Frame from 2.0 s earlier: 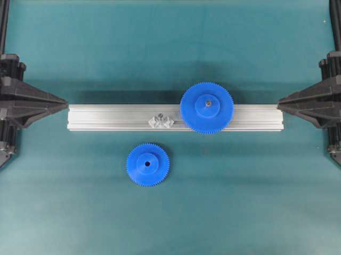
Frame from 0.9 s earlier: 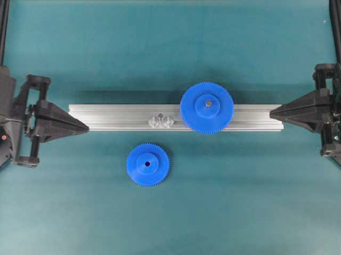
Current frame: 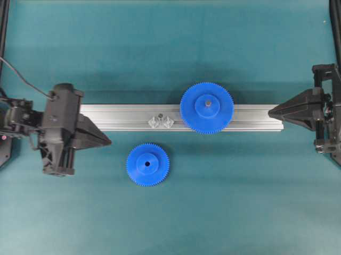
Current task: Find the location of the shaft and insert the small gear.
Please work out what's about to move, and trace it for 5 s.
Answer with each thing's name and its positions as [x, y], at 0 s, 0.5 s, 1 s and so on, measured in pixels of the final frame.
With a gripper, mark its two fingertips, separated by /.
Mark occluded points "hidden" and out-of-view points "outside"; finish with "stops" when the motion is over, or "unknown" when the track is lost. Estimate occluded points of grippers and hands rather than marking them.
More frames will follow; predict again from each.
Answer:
left gripper: [111, 141]/[111, 144] [121, 145]/[121, 148] [131, 149]/[130, 153] [140, 151]/[139, 157] [147, 150]/[144, 167] [149, 151]/[145, 175] [149, 151]/[144, 176] [148, 150]/[144, 176] [148, 150]/[144, 175] [149, 152]/[145, 176] [149, 153]/[146, 176]

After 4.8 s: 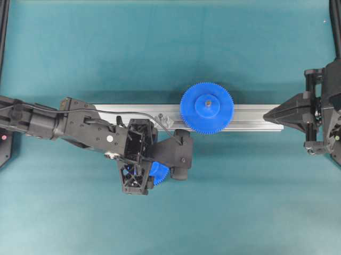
small blue gear: [148, 165] [148, 165] [148, 165] [147, 164] [145, 162] [142, 154] [144, 142] [152, 130] [160, 124] [163, 122] [165, 118]
left gripper: [149, 152]/[146, 176] [149, 154]/[146, 175] [149, 155]/[147, 175] [148, 155]/[146, 174] [146, 152]/[144, 171] [143, 145]/[140, 164] [145, 132]/[142, 152] [154, 120]/[151, 140] [161, 114]/[158, 134] [164, 112]/[161, 132] [166, 108]/[163, 127]

